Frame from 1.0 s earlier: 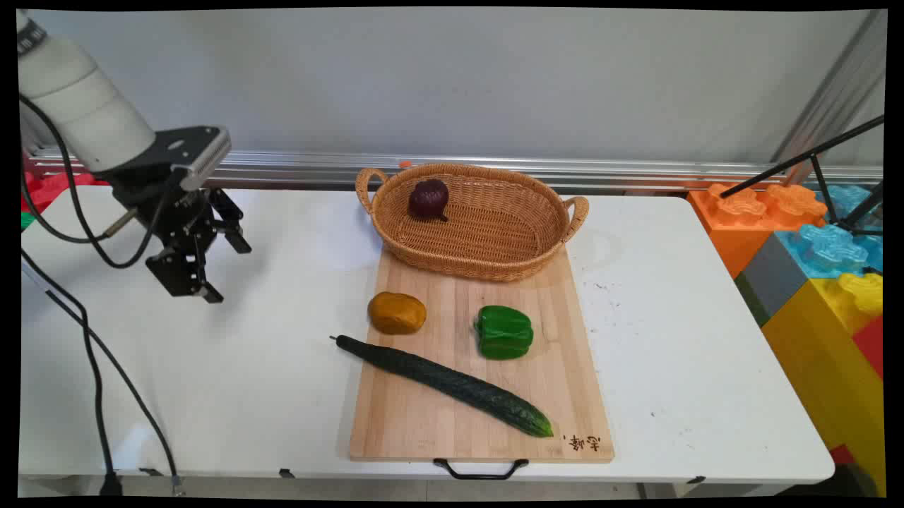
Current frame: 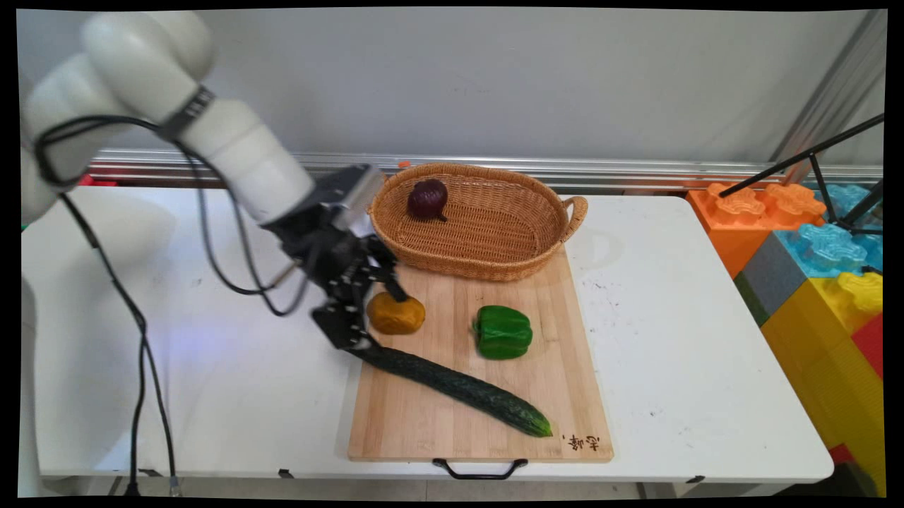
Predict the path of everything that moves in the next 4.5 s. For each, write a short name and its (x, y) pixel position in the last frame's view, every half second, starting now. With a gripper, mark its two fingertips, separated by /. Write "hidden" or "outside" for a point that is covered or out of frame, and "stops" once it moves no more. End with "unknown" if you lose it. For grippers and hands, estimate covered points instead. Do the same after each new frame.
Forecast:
dark green cucumber: (448, 381) (448, 381) (449, 383) (455, 369) (472, 326) (478, 245) (472, 192) (469, 178) (477, 185) (482, 193)
black robot gripper: (371, 350)/(404, 298) (408, 390)/(438, 338) (426, 391)/(446, 357) (443, 378)/(456, 356) (460, 336)/(471, 313) (469, 255)/(474, 233) (468, 201)/(467, 181) (468, 186)/(464, 168) (478, 193)/(473, 174) (484, 200)/(479, 182)

